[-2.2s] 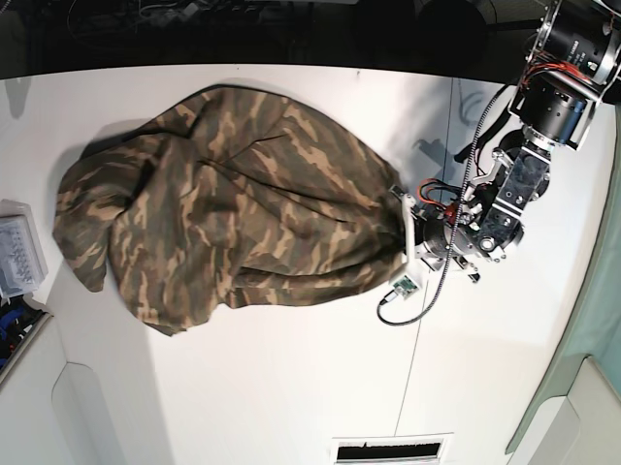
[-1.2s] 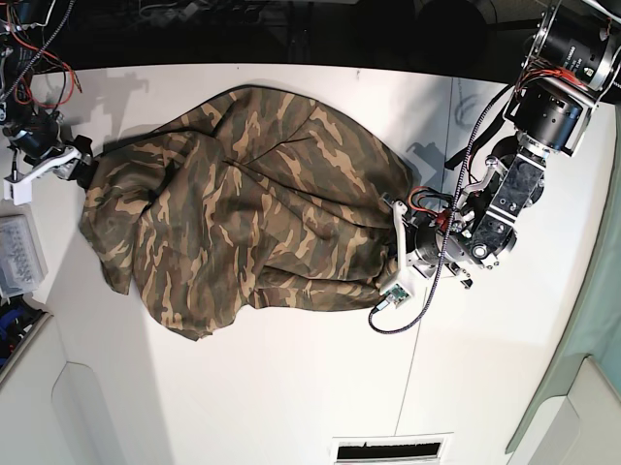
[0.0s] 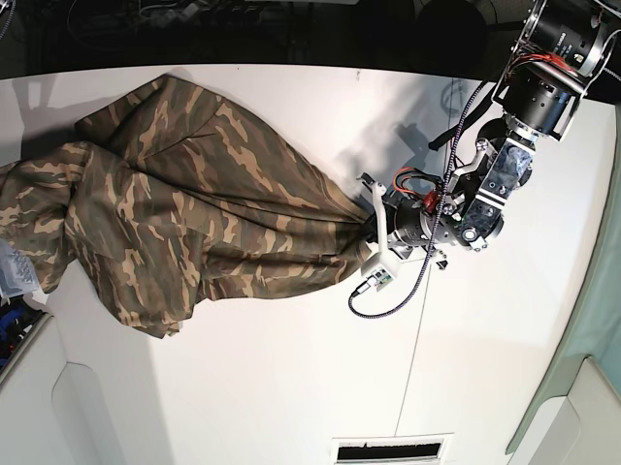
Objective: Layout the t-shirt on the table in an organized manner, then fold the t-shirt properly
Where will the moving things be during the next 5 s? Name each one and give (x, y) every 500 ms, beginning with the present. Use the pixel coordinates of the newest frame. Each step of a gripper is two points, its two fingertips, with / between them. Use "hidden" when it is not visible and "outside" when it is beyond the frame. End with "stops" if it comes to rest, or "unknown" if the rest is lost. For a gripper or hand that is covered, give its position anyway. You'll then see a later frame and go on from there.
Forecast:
camouflage t-shirt: (170, 207) (209, 211) (225, 211) (228, 211) (228, 211) (230, 212) (241, 214) (278, 202) (287, 199) (285, 202) (299, 205)
robot's left gripper: (364, 231)/(363, 229) (385, 236)/(382, 234) (425, 283)/(407, 273) (437, 203)/(420, 196) (362, 115)/(343, 109) (307, 119)/(284, 114) (308, 138)/(306, 137) (409, 139)/(407, 138) (408, 142)/(406, 140) (441, 138)/(439, 136) (458, 164)/(456, 163)
robot's right gripper: outside outside (7, 180)/outside (57, 177)/(41, 170) (61, 177)/(45, 170) (61, 177)/(46, 170) (62, 178)/(46, 172) (65, 193)/(51, 185) (146, 186)/(144, 186) (72, 238)/(71, 238) (82, 237)/(62, 233)

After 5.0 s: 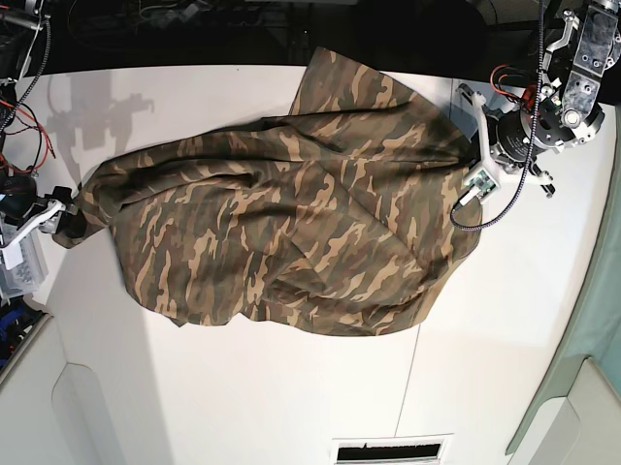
camouflage t-shirt: (299, 205) (299, 205) (300, 205) (289, 213) (260, 231) (254, 234) (253, 234) (253, 234) (262, 229) (271, 226) (269, 227)
robot's left gripper: (458, 164)/(456, 163) (441, 185)/(425, 170) (378, 117)/(362, 102) (396, 128)/(380, 117) (475, 166)/(460, 154) (449, 179)/(432, 169) (425, 240)/(402, 236) (433, 246)/(410, 240) (451, 255)/(428, 249) (468, 243)/(441, 238) (409, 222)/(398, 219)
robot's right gripper: (82, 237)/(62, 233) (101, 179)/(82, 175) (135, 182)/(117, 176) (138, 226)/(137, 226) (105, 272)/(83, 263) (115, 222)/(93, 213) (119, 182)/(97, 174) stops

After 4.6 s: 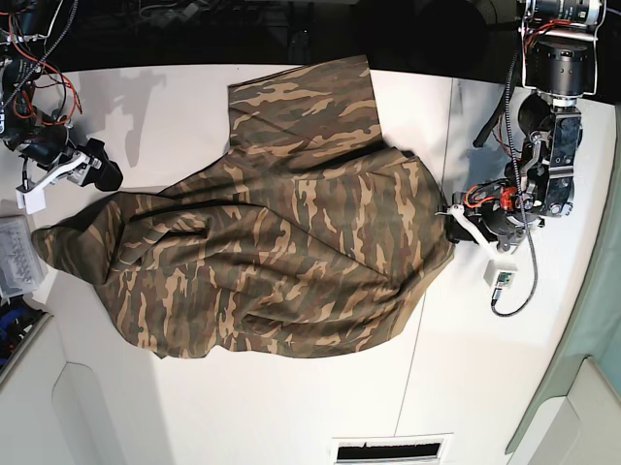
camouflage t-shirt: (272, 226) (268, 227) (342, 215) (340, 215) (332, 217) (307, 222) (299, 222) (296, 221) (308, 220) (337, 217) (342, 216)
robot's left gripper: (466, 238)/(439, 235) (405, 219)/(402, 218) (499, 218)/(496, 217) (475, 219)/(472, 218) (474, 213)/(472, 212) (456, 197)/(454, 196) (452, 197)/(450, 196) stops
robot's right gripper: (119, 182)/(98, 173) (119, 182)/(98, 173) (118, 188)/(97, 179) (182, 206)/(160, 197) (134, 246)/(132, 246) (99, 277)/(97, 277) (123, 210)/(102, 203) (104, 201)/(83, 191) (120, 243)/(119, 243) (292, 240)/(291, 240) (341, 211)/(312, 232)

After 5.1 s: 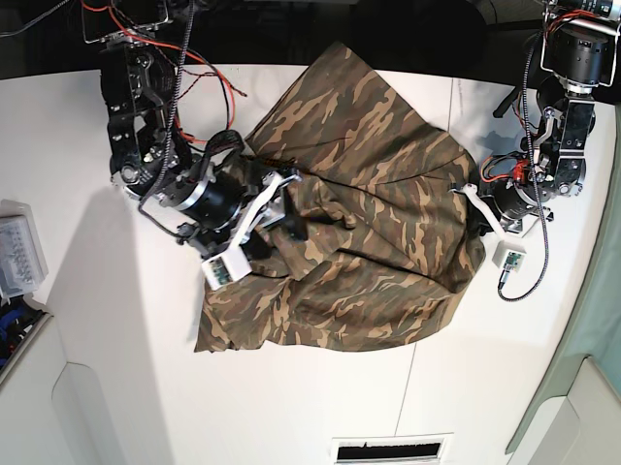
camouflage t-shirt: (342, 216) (342, 216) (340, 216) (339, 218) (336, 216) (335, 212) (336, 212) (337, 199) (330, 195) (329, 195) (348, 198)
robot's left gripper: (451, 196)/(449, 195) (451, 196)/(449, 195) (451, 196)/(449, 195) (498, 194)/(496, 193) (499, 196)/(497, 195) (490, 193)/(488, 191) (496, 200)/(490, 196) (502, 211)/(500, 209) (485, 233)/(472, 226) (461, 214)/(449, 208) (437, 212)/(424, 207)
robot's right gripper: (309, 238)/(278, 254) (327, 247)/(298, 254) (318, 276)/(316, 277) (131, 270)/(129, 271) (111, 192)/(86, 191) (88, 241)/(65, 232) (141, 203)/(140, 202) (164, 140)/(163, 140) (132, 199)/(107, 185) (157, 232)/(156, 231) (315, 225)/(314, 226)

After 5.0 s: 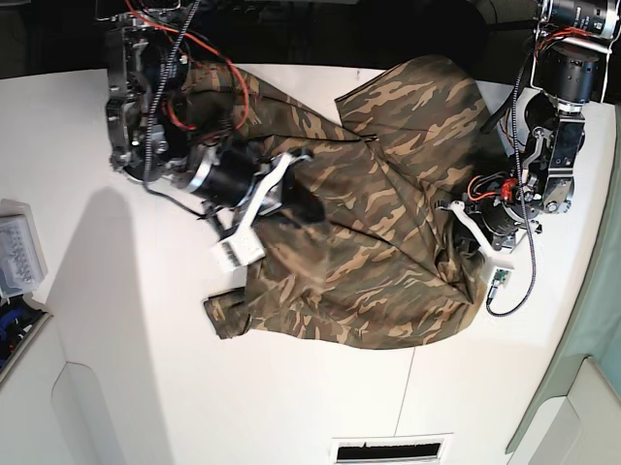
camouflage t-shirt: (348, 198) (348, 198) (348, 198) (348, 198) (348, 198) (348, 198) (348, 198) (339, 199) (293, 202) (275, 203) (274, 203)
robot's left gripper: (437, 212)/(424, 207) (436, 211)/(423, 205) (436, 211)/(423, 205) (436, 211)/(423, 205) (435, 210)/(426, 206) (436, 210)/(426, 206) (435, 210)/(425, 206) (437, 206)/(427, 202) (472, 191)/(463, 187) stops
robot's right gripper: (315, 225)/(314, 226) (354, 208)/(331, 221) (304, 220)/(281, 228) (309, 208)/(309, 208) (315, 171)/(314, 171) (283, 205)/(262, 211) (332, 186)/(325, 189) (281, 255)/(279, 256) (32, 290)/(31, 290) (69, 254)/(49, 244) (147, 209)/(124, 206)

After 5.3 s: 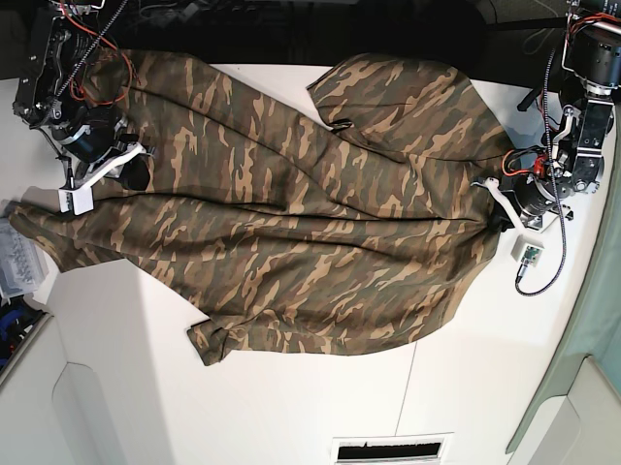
camouflage t-shirt: (274, 203) (271, 206) (264, 205) (257, 202) (259, 203) (260, 203) (264, 203) (278, 201) (288, 208) (297, 215) (302, 219)
robot's left gripper: (472, 187)/(470, 185) (441, 221)/(439, 220) (392, 257)/(389, 257) (363, 267)/(360, 266) (359, 288)/(356, 287) (425, 301)/(409, 295) (366, 224)/(352, 214) (324, 177)/(309, 166) (313, 237)/(298, 229) (335, 278)/(320, 267) (276, 188)/(263, 175)
robot's right gripper: (146, 192)/(145, 192) (171, 177)/(171, 176) (193, 170)/(193, 170) (159, 261)/(158, 261) (134, 251)/(133, 251) (107, 243)/(106, 243) (102, 226)/(102, 226) (127, 190)/(126, 190) (213, 170)/(213, 170) (191, 203)/(191, 203) (161, 268)/(161, 268)

